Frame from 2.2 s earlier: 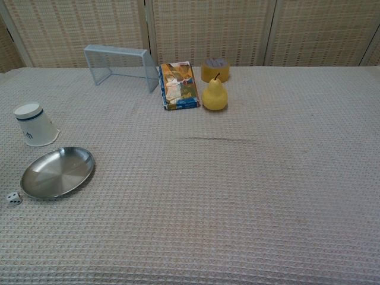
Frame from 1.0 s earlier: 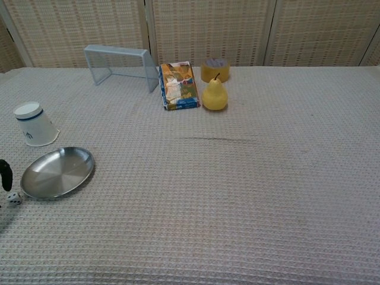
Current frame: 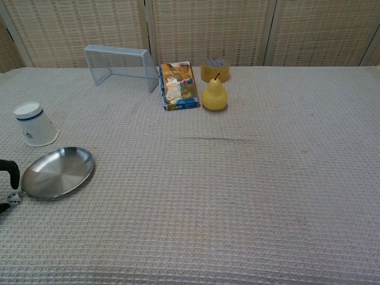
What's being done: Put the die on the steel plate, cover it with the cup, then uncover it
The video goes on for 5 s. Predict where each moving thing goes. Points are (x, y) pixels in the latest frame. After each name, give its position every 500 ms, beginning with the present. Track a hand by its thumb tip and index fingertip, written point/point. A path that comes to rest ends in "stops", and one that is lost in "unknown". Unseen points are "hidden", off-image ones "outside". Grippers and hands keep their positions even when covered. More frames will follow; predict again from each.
white die: (14, 199) (14, 199) (11, 199) (10, 184) (26, 163) (57, 166) (64, 170) stops
left robot hand: (8, 205)/(15, 188) (14, 207)/(19, 191) (11, 206)/(16, 192) (11, 190)/(16, 177) (27, 168)/(31, 157) (54, 170)/(61, 159) (36, 133)/(40, 117) (27, 118)/(36, 89) (26, 123)/(42, 90) (29, 126)/(42, 105) (34, 124)/(47, 104)

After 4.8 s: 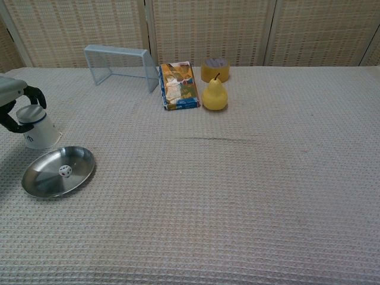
round steel plate: (59, 172) (59, 172) (59, 172) (59, 172) (57, 171) (54, 169) (52, 166) (52, 167) (50, 166) stops
white paper cup with blue stripe: (38, 128) (46, 121) (55, 131) (59, 162) (48, 155) (44, 157) (42, 153) (42, 157) (38, 151) (41, 153) (25, 146)
left robot hand: (32, 126)/(45, 107) (38, 119)/(50, 99) (41, 129)/(58, 105) (47, 162)/(66, 138) (36, 156)/(55, 133) (33, 156)/(51, 134) (31, 152)/(48, 130) (30, 156)/(49, 134) (27, 150)/(45, 128) (28, 152)/(48, 130) (28, 153)/(49, 130)

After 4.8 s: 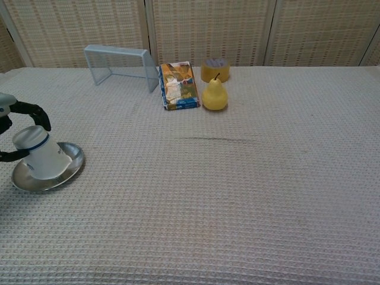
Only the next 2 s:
white paper cup with blue stripe: (42, 154) (0, 134) (0, 157) stops

